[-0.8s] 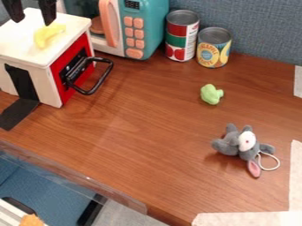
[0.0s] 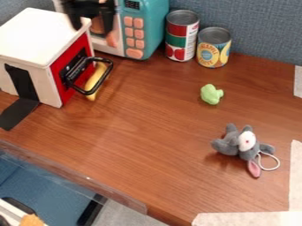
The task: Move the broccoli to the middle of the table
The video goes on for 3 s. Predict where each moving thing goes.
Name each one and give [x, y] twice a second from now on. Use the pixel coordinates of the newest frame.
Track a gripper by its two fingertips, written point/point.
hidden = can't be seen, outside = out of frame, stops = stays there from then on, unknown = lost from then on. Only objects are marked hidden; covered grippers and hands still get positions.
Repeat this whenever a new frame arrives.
green toy broccoli: [211, 94] [211, 94] [211, 94] [211, 94] [208, 90] [186, 98] [155, 119]
yellow toy banana: [96, 81] [97, 84] [97, 87] stops
black robot gripper: [77, 29]/[108, 35] [124, 52]/[153, 60] [171, 76]/[199, 85] [195, 89]/[220, 98] [197, 89]/[220, 97] [176, 98]/[198, 107] [145, 118]/[167, 127]

